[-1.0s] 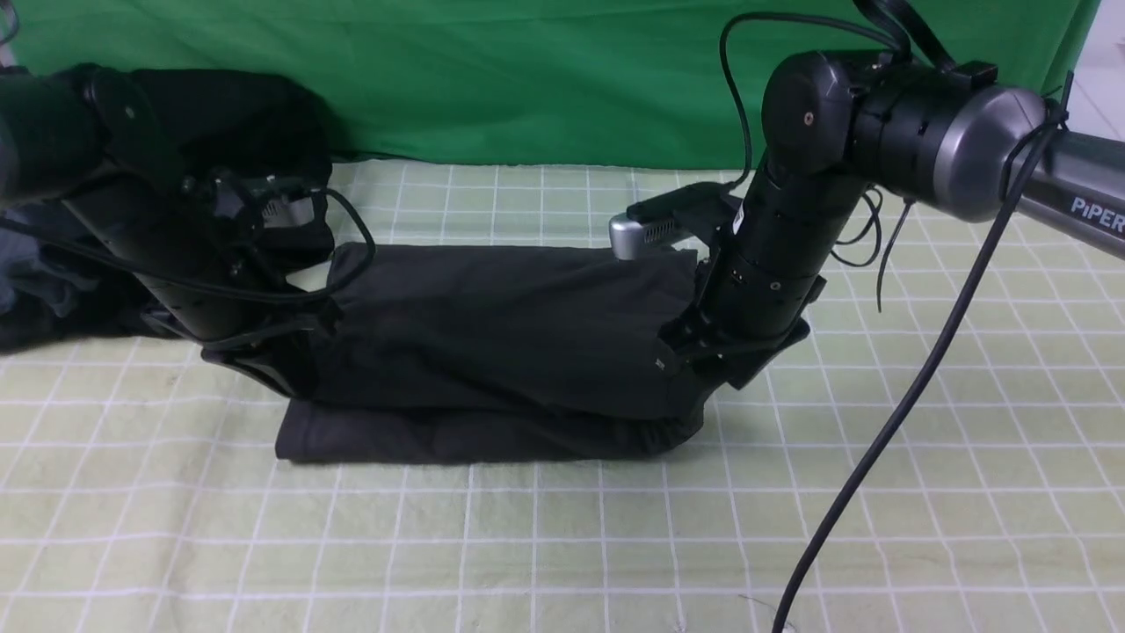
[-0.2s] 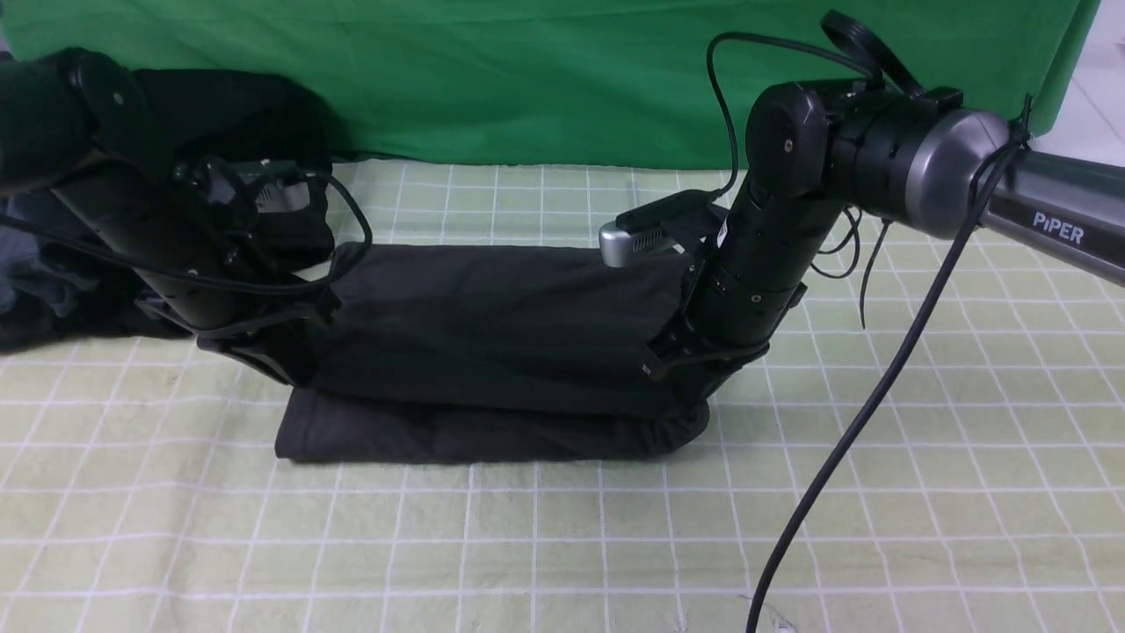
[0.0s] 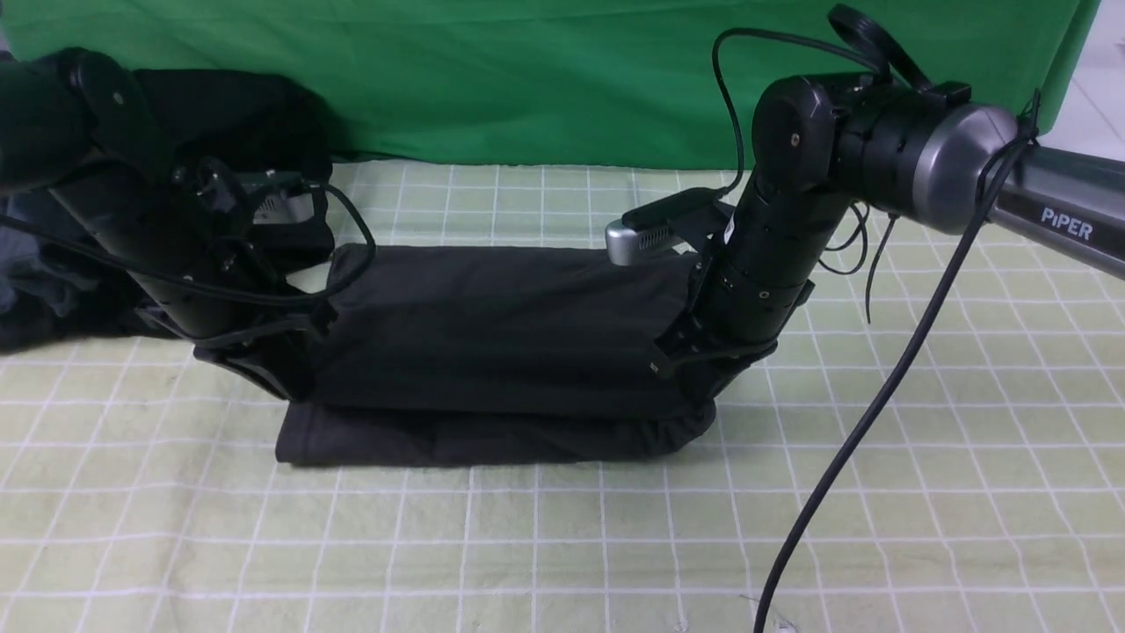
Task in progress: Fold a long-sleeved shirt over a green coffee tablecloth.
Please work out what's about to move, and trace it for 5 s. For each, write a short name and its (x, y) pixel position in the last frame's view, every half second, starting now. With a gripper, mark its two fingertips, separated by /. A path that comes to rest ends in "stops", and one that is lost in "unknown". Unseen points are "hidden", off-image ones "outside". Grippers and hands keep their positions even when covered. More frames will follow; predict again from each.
robot's left gripper: (293, 386)/(298, 387) (272, 412)/(291, 413) (254, 339)/(319, 330) (347, 410)/(347, 410) (303, 372)/(304, 372) outside outside outside outside outside outside
robot's right gripper: (676, 393)/(680, 391) (687, 403)/(716, 391) (671, 270)/(678, 268) (667, 392)/(667, 392) (728, 383)/(728, 383) outside outside outside outside outside outside

